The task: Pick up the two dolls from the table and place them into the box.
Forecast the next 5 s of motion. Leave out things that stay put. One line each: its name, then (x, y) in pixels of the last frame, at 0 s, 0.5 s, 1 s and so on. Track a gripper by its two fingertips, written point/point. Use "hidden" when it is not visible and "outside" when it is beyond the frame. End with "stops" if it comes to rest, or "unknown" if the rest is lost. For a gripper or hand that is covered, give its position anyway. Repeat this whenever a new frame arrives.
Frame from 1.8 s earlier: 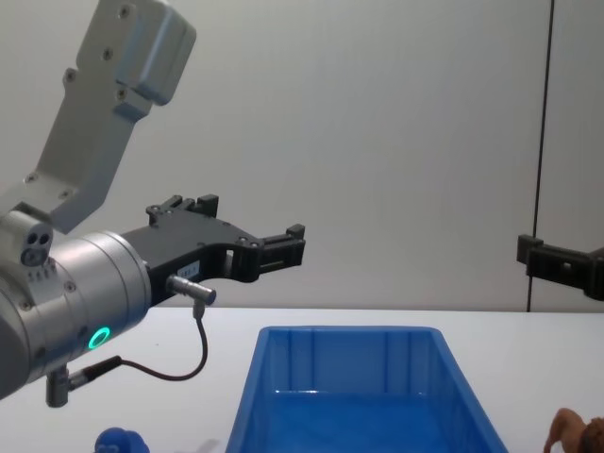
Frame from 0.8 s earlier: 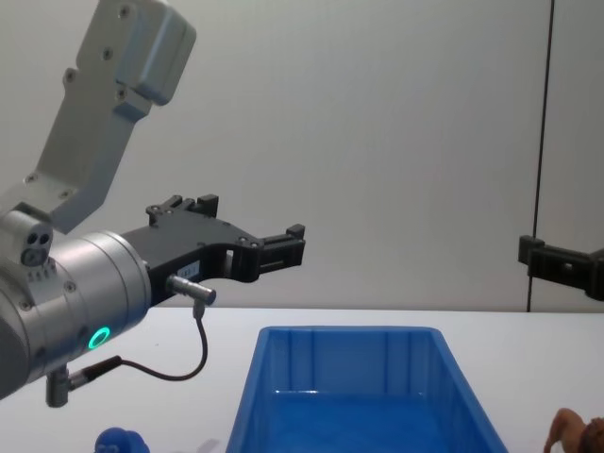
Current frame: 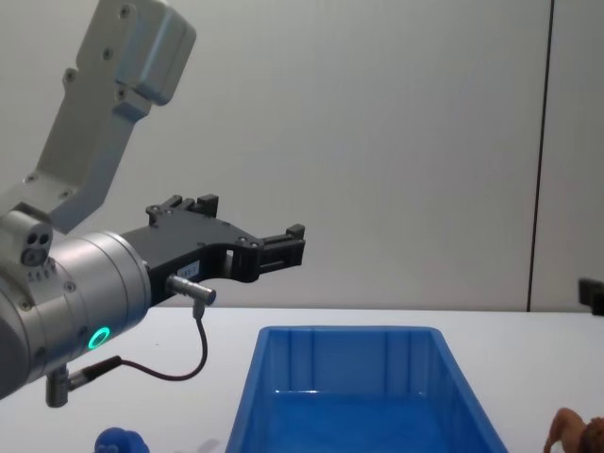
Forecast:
pink toy pig: hidden hidden hidden hidden hidden hidden (581, 287) (494, 258) (396, 356) (320, 440) (320, 440)
robot's right gripper: (580, 292)/outside outside outside outside outside outside (590, 312)/outside (476, 285)/(502, 277) (398, 307)/(444, 290) (421, 306)/(492, 279) (513, 334)/(581, 305)

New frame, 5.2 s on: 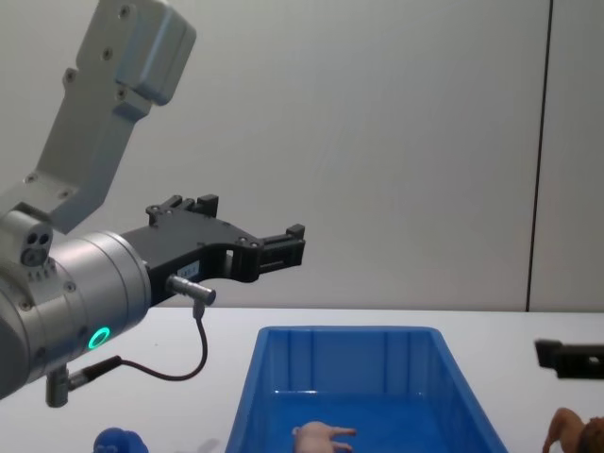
brown toy lion: (579, 435) (579, 435) (579, 435) (578, 427) (567, 397) (512, 412) (458, 427) (425, 436) stops
robot's left gripper: (210, 201)/(291, 229) (210, 201)/(291, 229) (210, 201)/(291, 229) (210, 201)/(291, 229) (210, 201)/(291, 229) (210, 201)/(291, 229) (210, 201)/(291, 229) (210, 201)/(291, 229) (210, 201)/(291, 229) (203, 205)/(284, 235) (142, 243)/(229, 270)
robot's right gripper: (541, 357)/outside (573, 417)/outside outside outside (566, 378)/(597, 364) (511, 275)/(542, 266) (426, 313)/(464, 299) (408, 339)/(477, 310) (480, 332)/(547, 302) (513, 328)/(579, 298) (523, 328)/(588, 297)

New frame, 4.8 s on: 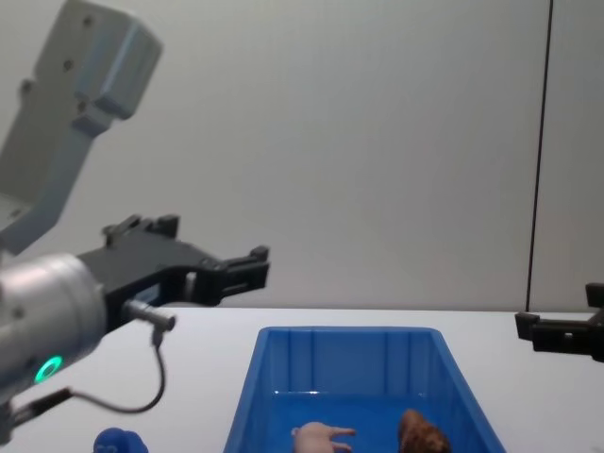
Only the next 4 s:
blue toy figure: (121, 444) (121, 444) (121, 444) (121, 444) (121, 444) (122, 441) (130, 420) (189, 334) (270, 318)
robot's left gripper: (172, 220)/(256, 249) (106, 282)/(195, 305) (88, 340)/(170, 357) (91, 388)/(166, 403) (89, 429)/(159, 445) (93, 449)/outside (110, 426)/(144, 441) (173, 326)/(199, 340) (245, 259)/(279, 278)

